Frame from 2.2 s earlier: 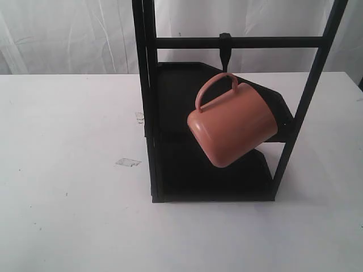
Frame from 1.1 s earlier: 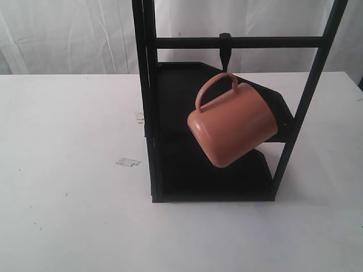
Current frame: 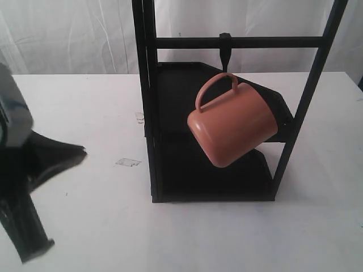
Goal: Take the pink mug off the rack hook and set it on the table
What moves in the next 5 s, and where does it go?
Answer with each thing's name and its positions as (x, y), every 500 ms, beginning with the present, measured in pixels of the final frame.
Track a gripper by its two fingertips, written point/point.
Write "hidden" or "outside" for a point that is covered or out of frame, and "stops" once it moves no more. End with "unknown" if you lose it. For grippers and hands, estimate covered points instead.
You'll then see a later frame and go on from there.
robot's left gripper: (73, 148)/(75, 151) (130, 180)/(132, 183) (172, 186)/(174, 190) (235, 156)/(237, 160) (203, 97)/(205, 100) (203, 98)/(205, 101) (192, 86)/(217, 118) (205, 87)/(230, 117) (194, 64)/(218, 95) (190, 64)/(213, 94) (189, 79)/(211, 102)

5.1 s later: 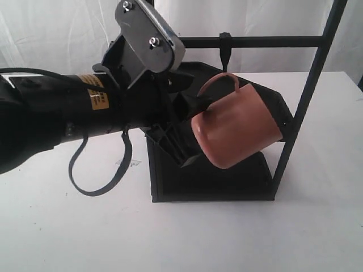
pink mug: (236, 123) (247, 121) (244, 122) (240, 122) (249, 120) (253, 119) (249, 120) stops
black metal rack with hook: (218, 113) (218, 113) (218, 113) (218, 113) (223, 112) (226, 111) stops
robot's left gripper: (191, 84)/(214, 106) (199, 91)/(214, 105) (204, 99)/(207, 101) (203, 81)/(222, 95) (212, 88)/(228, 103) (215, 98)/(217, 99) (177, 83)/(179, 85) (276, 162)/(278, 166) (271, 116)/(273, 119) (89, 109)/(91, 111) outside

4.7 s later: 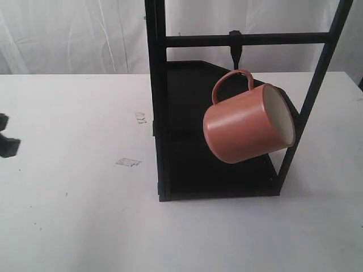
pink mug: (249, 120) (249, 120) (249, 120) (249, 120) (249, 120) (249, 120) (250, 120) (254, 116) (257, 100) (244, 125) (170, 178)
robot's left gripper: (12, 121)/(15, 122) outside outside outside outside stops
robot's right gripper: outside outside outside outside (284, 123)/(284, 123) (274, 120)/(293, 104) (255, 135)/(271, 120) (261, 130)/(263, 128) (261, 120)/(263, 118) (266, 124)/(268, 122) (176, 175)/(178, 172)

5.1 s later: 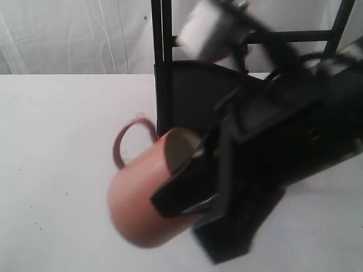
pink mug: (161, 185) (165, 240) (158, 226) (153, 231) stops
robot's right gripper: (159, 197)/(162, 194) (134, 247)/(137, 244) (139, 233)/(141, 231) (134, 241)/(136, 239) (134, 241)/(136, 239) (134, 230)/(147, 218) outside outside outside outside outside

